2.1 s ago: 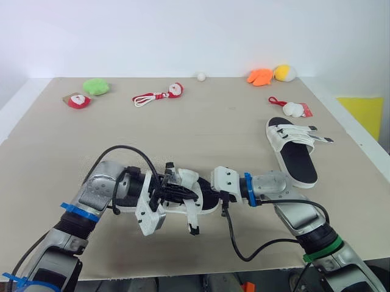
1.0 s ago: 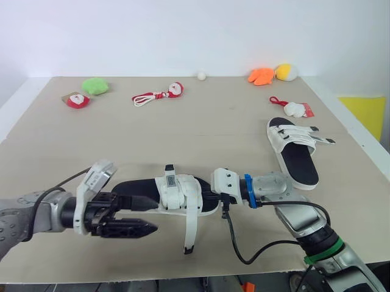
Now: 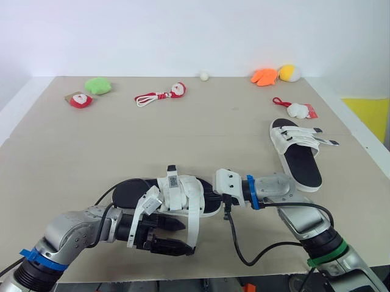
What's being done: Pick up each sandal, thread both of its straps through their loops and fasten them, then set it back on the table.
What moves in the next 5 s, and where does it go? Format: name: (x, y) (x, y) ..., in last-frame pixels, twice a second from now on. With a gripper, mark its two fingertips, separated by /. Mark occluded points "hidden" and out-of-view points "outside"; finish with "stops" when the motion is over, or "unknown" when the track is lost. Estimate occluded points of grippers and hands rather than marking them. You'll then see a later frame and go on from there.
white sandal with black footbed: (166, 195) (166, 195) (168, 193) (171, 189) (170, 186) stops
left gripper: (194, 250)/(186, 227) (196, 243)/(193, 235) (197, 228)/(196, 226) (197, 209)/(196, 206) (193, 176)/(191, 175) (194, 187)/(193, 184) (195, 191)/(194, 188) (195, 194)/(194, 192) (192, 196)/(191, 193) (190, 199)/(189, 197) (190, 205)/(189, 187)

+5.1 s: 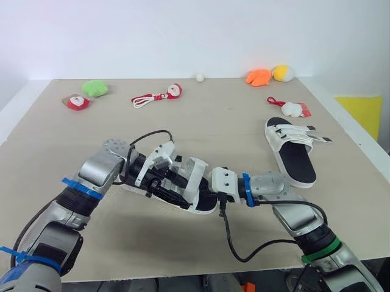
left gripper: (190, 207)/(189, 184) (198, 193)/(194, 171) (198, 194)/(194, 178) (195, 200)/(193, 190) (193, 206)/(191, 203) (194, 203)/(190, 187) (196, 201)/(189, 175) (199, 200)/(192, 183) (194, 203)/(191, 194) (184, 207)/(181, 181) (173, 195)/(170, 181)

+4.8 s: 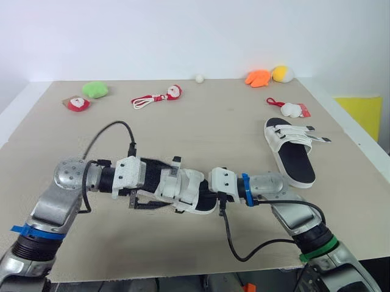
left gripper: (172, 203)/(173, 167) (174, 184)/(166, 203) (185, 193)/(174, 207) (187, 195)/(178, 205) (191, 198)/(183, 205) (193, 214)/(189, 217) (193, 233)/(190, 235) (201, 209)/(198, 212) (205, 186)/(203, 188) (206, 171)/(204, 170) (208, 164)/(206, 162)

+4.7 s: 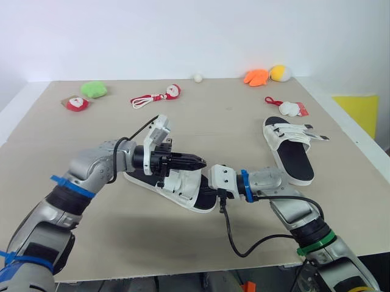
white sandal with black footbed: (171, 183) (170, 183) (169, 182) (169, 182) (169, 182) (169, 182) (169, 182) (169, 182) (169, 182) (174, 184) (182, 186)
left gripper: (207, 164)/(205, 162) (209, 164)/(207, 162) (209, 158)/(206, 155) (206, 153)/(204, 151) (208, 153)/(205, 150) (204, 155)/(201, 153) (202, 160)/(200, 157) (200, 164)/(198, 161) (197, 168)/(192, 158) (186, 166)/(181, 146) (171, 161)/(169, 139)
right gripper: (199, 193)/(199, 189) (197, 193)/(197, 190) (197, 193)/(197, 190) (197, 193)/(197, 190) (197, 193)/(197, 190) (197, 193)/(197, 190) (197, 193)/(197, 190) (196, 193)/(196, 190) (196, 194)/(196, 190) (198, 197)/(199, 192) (207, 194)/(209, 185)

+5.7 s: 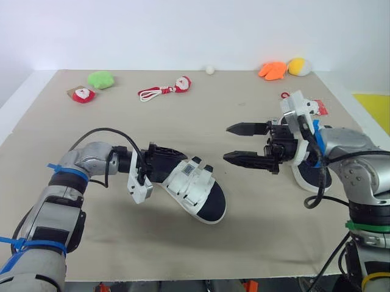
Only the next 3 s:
white sandal with black footbed: (186, 185) (179, 175) (141, 150) (95, 138) (86, 139) stops
left gripper: (188, 158)/(179, 172) (190, 156)/(181, 164) (151, 136)/(149, 142) (107, 122)/(109, 127) (81, 116)/(98, 131) (74, 110)/(99, 129) (113, 139)/(106, 133)
right gripper: (223, 157)/(226, 130) (219, 153)/(223, 126) (205, 151)/(211, 123) (189, 149)/(199, 122) (188, 151)/(197, 124) (190, 155)/(198, 129) (224, 157)/(234, 138)

